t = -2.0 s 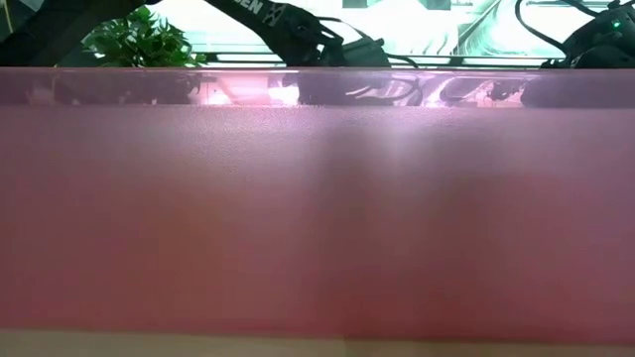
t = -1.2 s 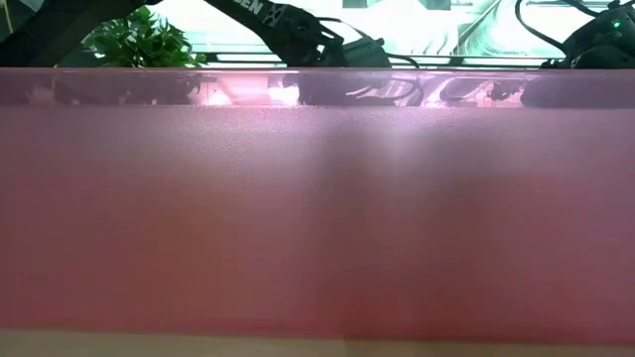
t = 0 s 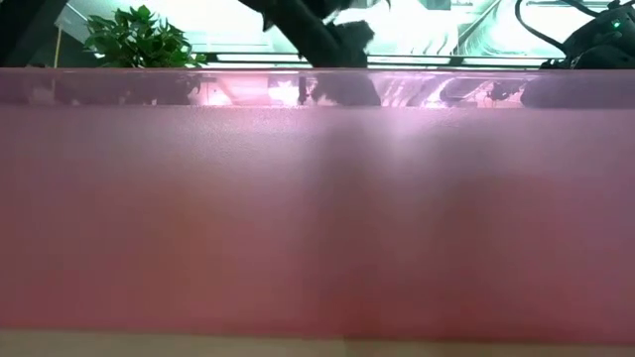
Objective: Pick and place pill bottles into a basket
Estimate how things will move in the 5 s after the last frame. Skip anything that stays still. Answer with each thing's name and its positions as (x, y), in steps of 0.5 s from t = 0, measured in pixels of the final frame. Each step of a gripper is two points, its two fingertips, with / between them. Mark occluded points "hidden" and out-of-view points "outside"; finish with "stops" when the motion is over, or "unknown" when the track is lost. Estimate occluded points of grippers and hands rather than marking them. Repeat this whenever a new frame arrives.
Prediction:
white pill bottle: hidden (349, 42) hidden hidden hidden hidden hidden hidden hidden (251, 20) hidden
left gripper: (361, 117)/(380, 107) (334, 38)/(356, 29) outside outside outside outside outside outside outside outside outside

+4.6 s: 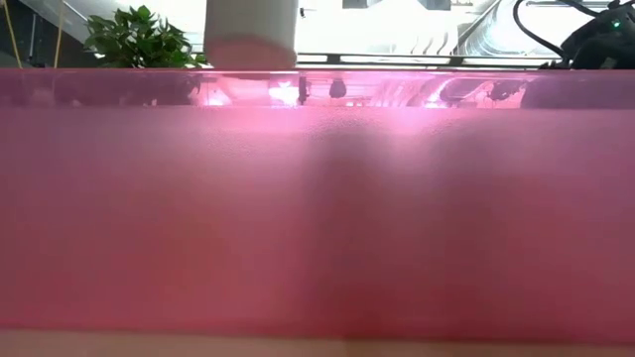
left gripper: outside outside outside (154, 183)/(228, 178) (148, 183)/(244, 178) (150, 154)/(254, 152) (165, 79)/(255, 86) (177, 20)/(256, 34) outside outside (250, 27)/(286, 6)

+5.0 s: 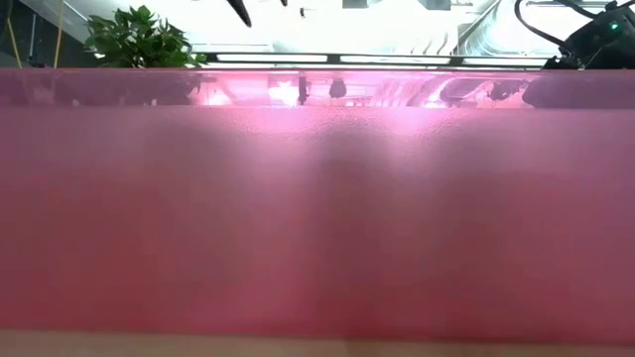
left gripper: (250, 27)/(286, 6) (299, 52)/(330, 25) (301, 56)/(333, 33) (301, 86)/(344, 69) (301, 117)/(355, 105) (295, 135)/(351, 127) (309, 162)/(364, 155) (315, 177)/(373, 172) (314, 181)/(373, 177) (316, 184)/(375, 180) (316, 187)/(376, 183)

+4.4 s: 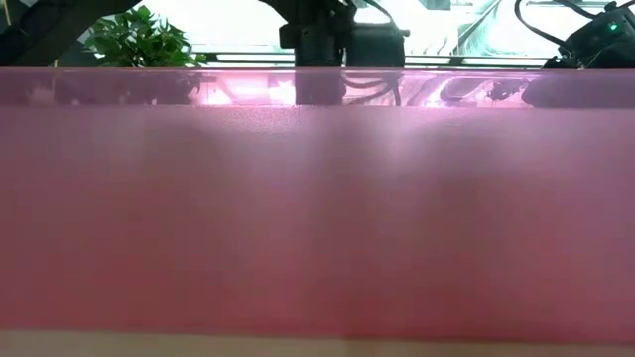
left gripper: (316, 183)/(375, 179) (316, 187)/(376, 183) (317, 190)/(376, 186) (317, 193)/(377, 189) (318, 193)/(378, 189) (319, 193)/(378, 189) (319, 193)/(379, 189) (319, 196)/(373, 192) (327, 196)/(367, 192) (332, 192)/(370, 188) (353, 166)/(386, 161)

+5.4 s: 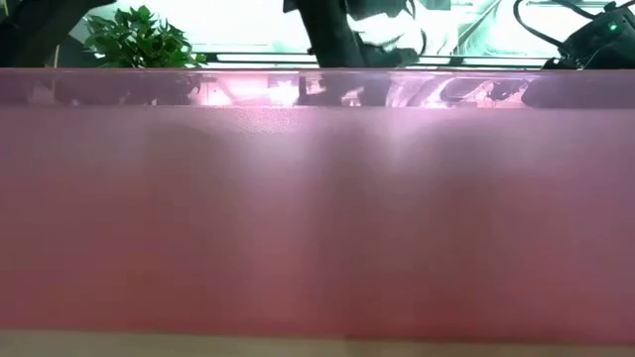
white pill bottle: hidden hidden hidden (358, 49) (352, 59) (345, 68) (344, 75) (343, 80) (344, 78) (345, 72) (345, 68)
left gripper: (357, 137)/(384, 129) (364, 100)/(377, 96) (371, 62)/(369, 64) (375, 37)/(361, 41) (362, 57)/(350, 56) (349, 76)/(339, 71) (347, 85)/(338, 79) (346, 91)/(337, 84) (346, 89)/(337, 82) (349, 82)/(339, 76) (350, 78)/(340, 72)
right gripper: (516, 124)/(506, 139) (507, 114)/(501, 131) (499, 105)/(495, 123) (486, 93)/(484, 113) (453, 70)/(451, 90) (421, 47)/(418, 67) (388, 40)/(383, 66) (365, 36)/(361, 64) (355, 37)/(359, 62) (348, 35)/(357, 59) (341, 34)/(355, 57)

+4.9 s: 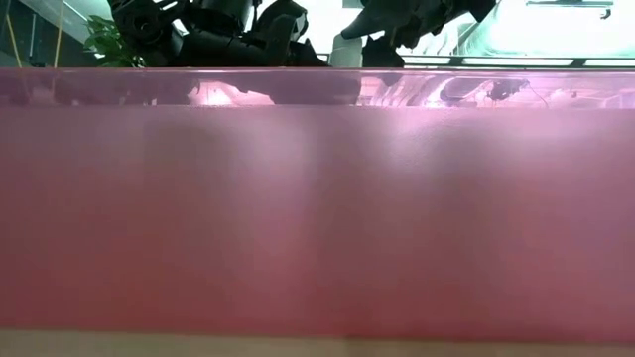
white pill bottle: (345, 68) (346, 67) (346, 66) (346, 67) (354, 56) (353, 59) stops
left gripper: (350, 78)/(340, 72) (351, 77)/(341, 71) (352, 76)/(342, 70) (352, 77)/(342, 71) (370, 64)/(354, 59) (368, 67)/(353, 61) (368, 67)/(353, 61) (368, 67)/(353, 61) (369, 67)/(353, 61) (367, 69)/(352, 63) (363, 74)/(349, 67)

